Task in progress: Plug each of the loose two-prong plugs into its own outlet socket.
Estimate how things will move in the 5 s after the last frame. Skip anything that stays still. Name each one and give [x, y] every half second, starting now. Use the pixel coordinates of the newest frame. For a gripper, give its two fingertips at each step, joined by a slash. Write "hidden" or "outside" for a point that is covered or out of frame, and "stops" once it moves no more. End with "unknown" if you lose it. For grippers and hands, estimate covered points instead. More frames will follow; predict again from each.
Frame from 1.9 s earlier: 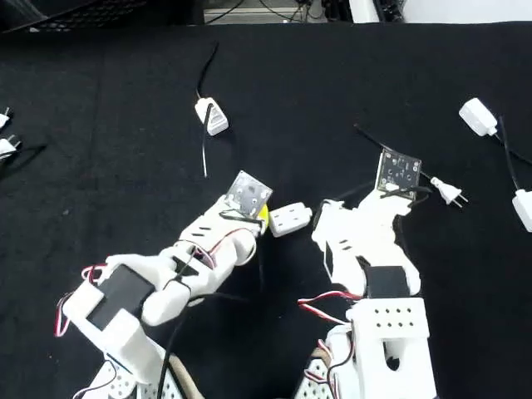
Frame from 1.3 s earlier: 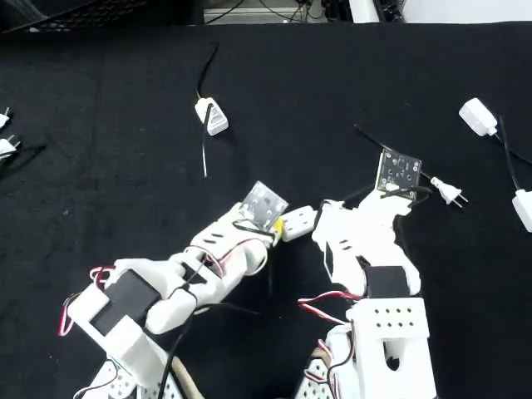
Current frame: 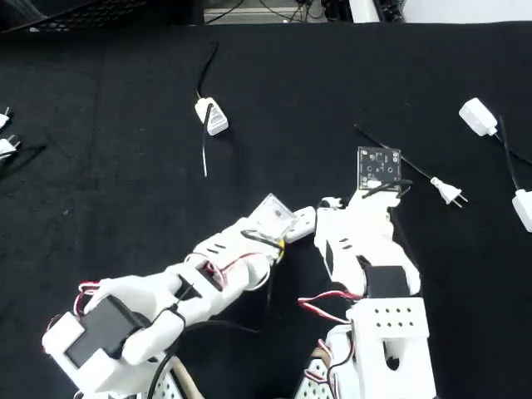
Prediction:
left gripper: [275, 233]/[280, 236] [283, 227]/[288, 230] [254, 214]/[259, 217] [220, 219]/[225, 221] [216, 215]/[221, 217] stops
right gripper: [322, 229]/[322, 205] [328, 229]/[330, 206] [317, 231]/[314, 207] [313, 231]/[309, 208] [314, 230]/[309, 210] [314, 230]/[309, 210] [316, 228]/[312, 208] [316, 227]/[312, 207] [316, 226]/[312, 206] [322, 228]/[318, 208] [341, 231]/[339, 211]

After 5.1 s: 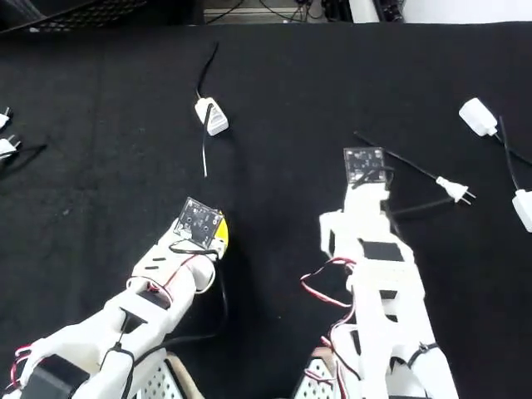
white two-prong plug with black cord: [455, 190] [463, 190] [465, 189] [465, 188] [467, 187] stops
left gripper: [216, 215]/[221, 217] [216, 215]/[221, 217] [216, 215]/[221, 217] [216, 215]/[221, 217] [216, 215]/[221, 217] [216, 215]/[221, 217] [216, 215]/[221, 217] [205, 211]/[210, 212] [188, 203]/[193, 205] [161, 197]/[166, 198] [158, 197]/[163, 198]
right gripper: [346, 231]/[344, 211] [357, 234]/[357, 214] [359, 234]/[361, 214] [362, 231]/[370, 215] [368, 228]/[382, 215] [374, 223]/[389, 212] [374, 213]/[389, 201] [342, 185]/[355, 171] [288, 147]/[298, 131] [251, 127]/[258, 109] [240, 115]/[248, 93]

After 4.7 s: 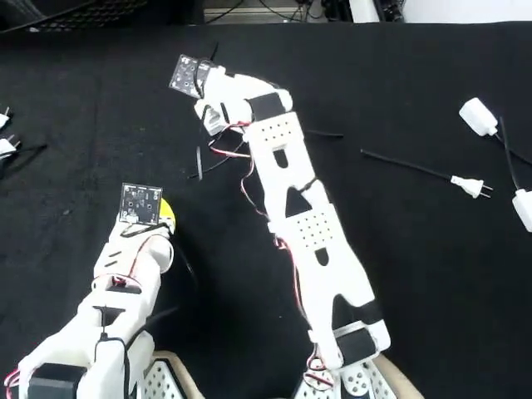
white outlet socket with black cord: [478, 117] [478, 117] [478, 117] [478, 117] hidden hidden hidden hidden hidden hidden [296, 101]
left gripper: [156, 197]/[161, 198] [159, 198]/[164, 198] [160, 198]/[165, 199] [160, 198]/[165, 199] [162, 198]/[167, 199] [166, 198]/[171, 199] [170, 198]/[175, 200] stops
right gripper: [237, 121]/[244, 102] [242, 110]/[251, 86] [263, 98]/[274, 73] [360, 92]/[376, 71] [431, 104]/[452, 85] [456, 124]/[479, 104] [466, 130]/[489, 112] [470, 128]/[488, 113] [431, 123]/[446, 109] [363, 117]/[377, 102] [295, 111]/[308, 95]

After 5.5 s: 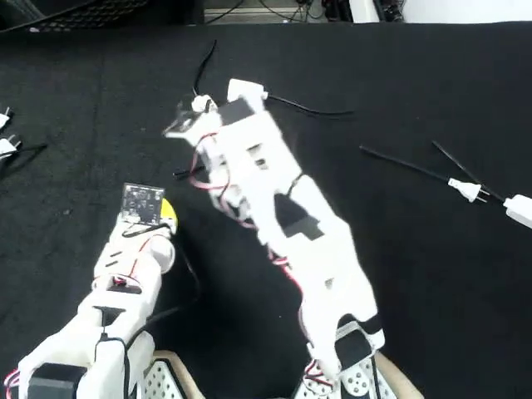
left gripper: [158, 197]/[163, 198] [131, 197]/[136, 197] [136, 197]/[141, 197] [139, 196]/[144, 197] [141, 196]/[145, 197] [147, 197]/[152, 198] [153, 197]/[158, 198] stops
right gripper: [230, 183]/[241, 165] [230, 199]/[241, 181] [228, 202]/[245, 177] [276, 166]/[293, 144] [381, 149]/[401, 132] [452, 171]/[474, 161] [460, 192]/[481, 183] [457, 196]/[476, 183] [458, 196]/[474, 183] [463, 196]/[473, 184] [461, 186]/[469, 175]

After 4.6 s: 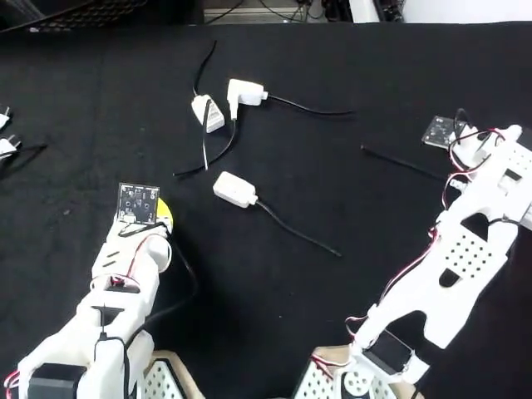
white two-prong plug with black cord: [468, 190] [463, 178] [453, 161] [420, 121] hidden hidden [207, 103] [240, 55] [223, 65] [206, 91] [198, 109]
left gripper: [153, 197]/[158, 198] [153, 197]/[158, 198] [154, 197]/[159, 198] [158, 197]/[163, 198] [176, 191]/[181, 193] [199, 184]/[205, 185] [203, 162]/[208, 165] [168, 122]/[174, 124] [192, 139]/[198, 141] [206, 146]/[212, 147] [208, 146]/[214, 147]
right gripper: [465, 195]/[473, 185] [460, 184]/[468, 173] [449, 167]/[458, 156] [419, 127]/[428, 117] [307, 116]/[317, 108] [216, 107]/[227, 101] [206, 110]/[217, 104] [236, 64]/[248, 60] [220, 74]/[232, 69] [203, 100]/[215, 93] [195, 116]/[207, 110]

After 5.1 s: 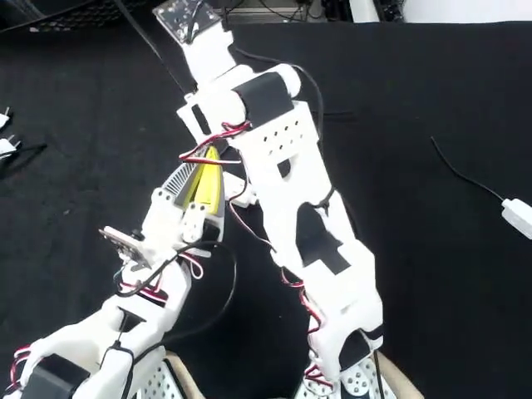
white two-prong plug with black cord: [198, 110] [205, 115] [200, 124] hidden hidden hidden hidden hidden hidden hidden hidden
left gripper: [207, 145]/[213, 147] [198, 145]/[208, 150] [199, 150]/[211, 154] [196, 147]/[206, 151] [192, 144]/[200, 148] [189, 141]/[194, 145] [192, 143]/[197, 146] [169, 150]/[174, 151] [132, 153]/[137, 153] stops
right gripper: [195, 117]/[207, 111] [200, 122]/[212, 116] [199, 131]/[210, 123] [200, 132]/[211, 124] [201, 133]/[212, 125] [202, 134]/[213, 126] [206, 129]/[217, 121] [213, 136]/[224, 129] [239, 145]/[250, 138] [260, 152]/[271, 145] [278, 158]/[288, 150]

